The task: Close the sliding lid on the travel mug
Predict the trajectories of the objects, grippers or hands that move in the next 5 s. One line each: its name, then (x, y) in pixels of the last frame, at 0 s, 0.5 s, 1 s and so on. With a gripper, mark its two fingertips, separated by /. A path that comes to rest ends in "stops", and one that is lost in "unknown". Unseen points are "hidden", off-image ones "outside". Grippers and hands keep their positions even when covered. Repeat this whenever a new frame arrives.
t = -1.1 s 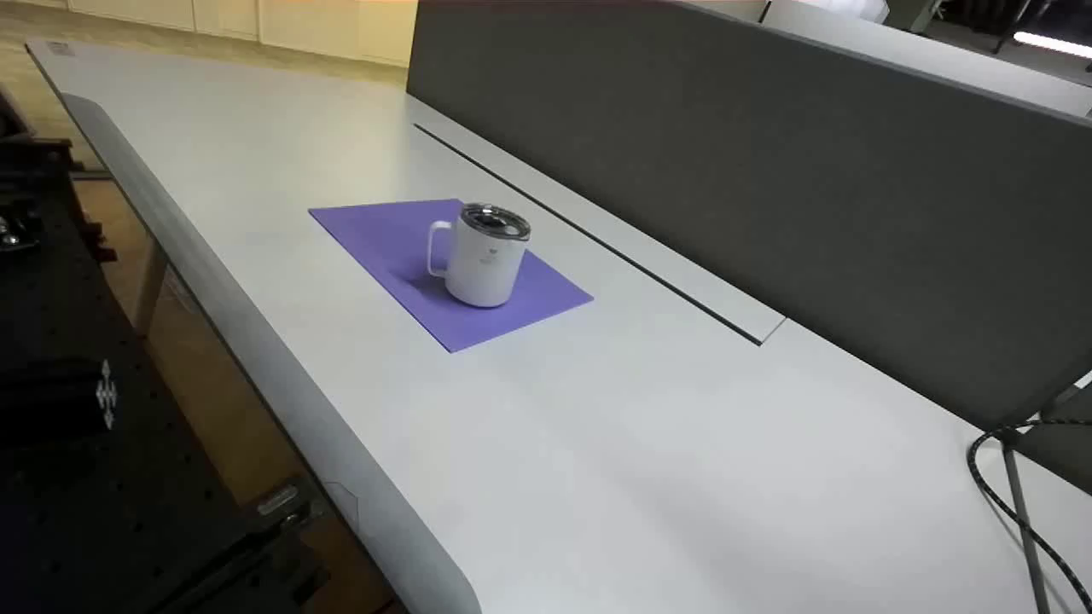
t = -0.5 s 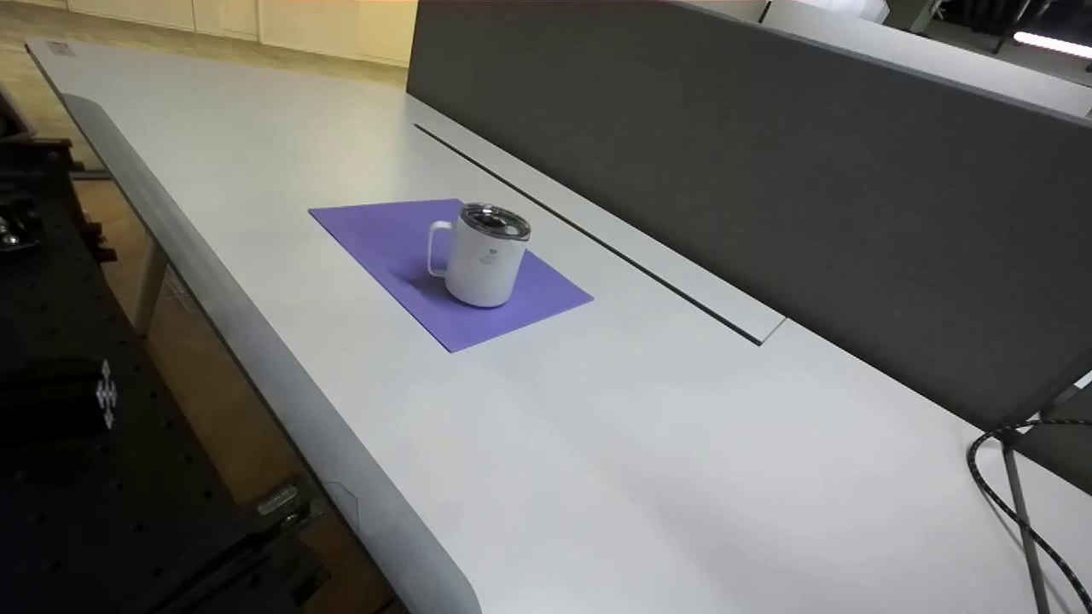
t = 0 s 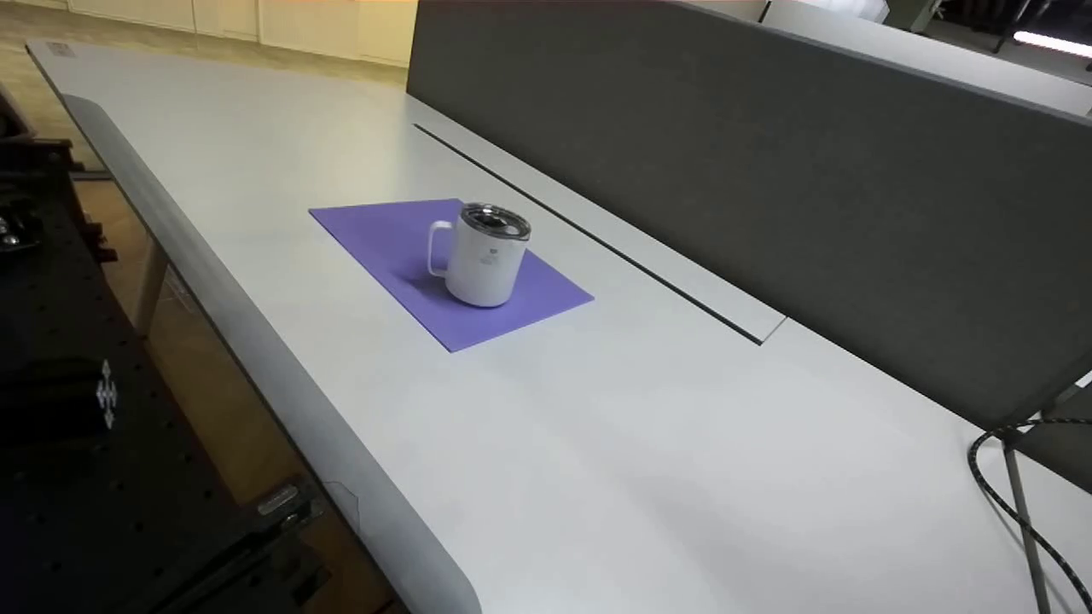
black robot gripper: outside outside (530, 111)/(613, 149) (548, 138)/(621, 171) (542, 172)/(590, 193) (537, 206)/(559, 215) (529, 225)/(536, 227) (517, 222)/(525, 224) (505, 218)/(514, 220) (495, 222)/(501, 223) (489, 221)/(496, 223)

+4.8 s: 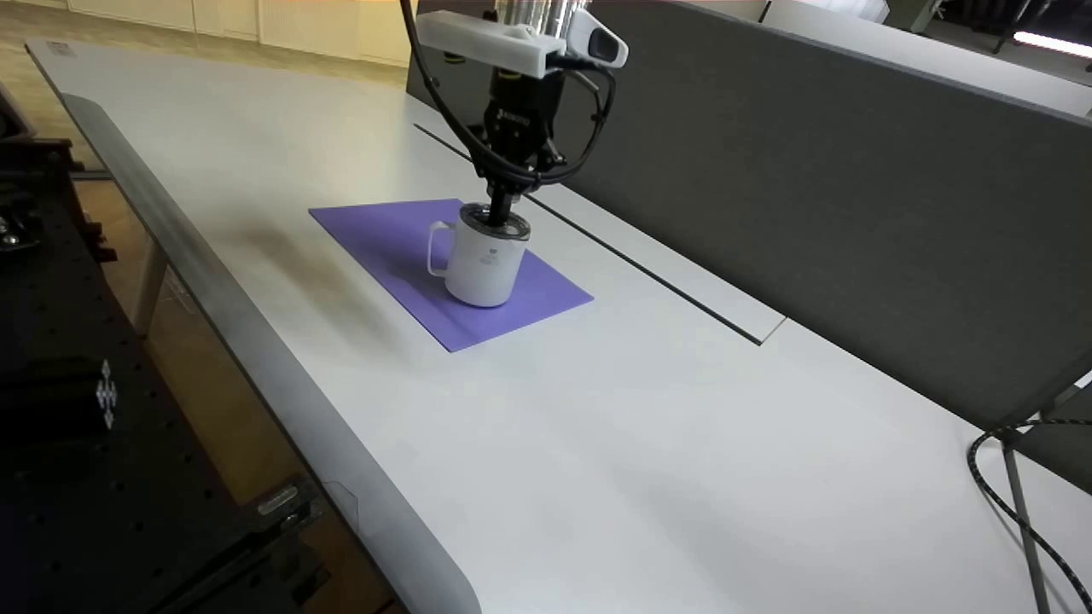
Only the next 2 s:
black robot gripper: (491, 222)/(498, 223) (485, 220)/(492, 223) (516, 196)/(524, 199) (522, 156)/(554, 173) (524, 114)/(582, 147)

